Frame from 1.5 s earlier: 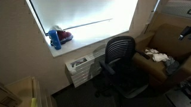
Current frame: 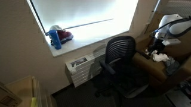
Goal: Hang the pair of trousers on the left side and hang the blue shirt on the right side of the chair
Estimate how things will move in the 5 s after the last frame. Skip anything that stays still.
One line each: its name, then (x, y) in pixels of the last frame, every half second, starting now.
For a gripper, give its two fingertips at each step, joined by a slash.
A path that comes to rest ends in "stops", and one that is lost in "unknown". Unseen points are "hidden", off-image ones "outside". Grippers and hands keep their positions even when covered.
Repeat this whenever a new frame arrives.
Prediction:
gripper: (157, 54)/(150, 55) (158, 53)/(150, 54) (158, 53)/(150, 54) (158, 53)/(150, 54) (153, 52)/(146, 53) (146, 59)/(140, 60) (146, 60)/(139, 62) (139, 67)/(133, 68) (139, 67)/(133, 68) (135, 68)/(129, 69) (135, 69)/(130, 70)

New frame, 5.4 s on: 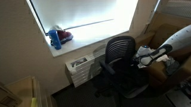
dark trousers: (129, 77) (129, 76) (128, 70) (127, 63) (127, 57) (129, 55) (130, 52) (130, 46) (128, 46) (121, 55) (116, 61)
gripper: (134, 70)/(131, 70) (132, 68)/(131, 69) (126, 54)/(125, 54) (125, 36)/(125, 36) (137, 4)/(136, 3) (145, 12)/(144, 12) outside outside outside outside (105, 22)/(104, 23)

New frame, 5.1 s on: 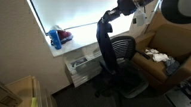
dark trousers: (116, 62) (116, 70) (115, 73) (115, 75) (114, 78) stops
gripper: (101, 23)/(101, 24) (102, 47)/(102, 47) (105, 51)/(105, 52) (101, 63)/(101, 63) (101, 61)/(100, 63) (103, 43)/(99, 46) (114, 25)/(106, 26) (118, 24)/(110, 23) (136, 16)/(128, 13) (145, 21)/(138, 18) (149, 21)/(142, 18)

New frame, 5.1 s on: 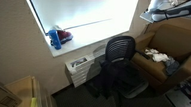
gripper: (151, 22)/(144, 18) (163, 30)/(156, 26) (161, 31)/(155, 28) (174, 39)/(169, 36) (180, 44)/(176, 42) (181, 46)/(177, 43) (185, 51)/(181, 50) (181, 52)/(177, 51) (173, 53)/(174, 51) (171, 53)/(172, 50) (175, 52)/(178, 50)

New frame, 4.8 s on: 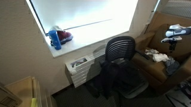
blue shirt: (172, 65) (172, 65) (172, 65) (172, 65) (172, 65) (172, 66) (172, 65) (173, 60) (174, 54) (178, 46) (171, 40)
gripper: (171, 52)/(173, 50) (179, 55)/(184, 53) (179, 58)/(184, 56) (181, 62)/(186, 59) (174, 64)/(179, 62) (169, 63)/(174, 60) (175, 61)/(177, 60) (174, 55)/(174, 55) (182, 41)/(182, 41) (190, 28)/(190, 28) (189, 19)/(189, 19)

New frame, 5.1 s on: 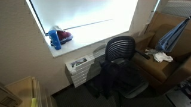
blue shirt: (170, 39) (171, 41) (171, 43) (167, 43) (154, 36) (150, 33) (152, 27) (141, 26) (132, 38) (138, 27) (142, 32)
gripper: (188, 19)/(188, 19) (190, 24)/(190, 24) outside (184, 21)/(184, 21) (168, 7)/(168, 7) (164, 4)/(164, 4) outside (150, 1)/(150, 1) (142, 18)/(142, 18) (149, 1)/(149, 1) (158, 13)/(158, 13)

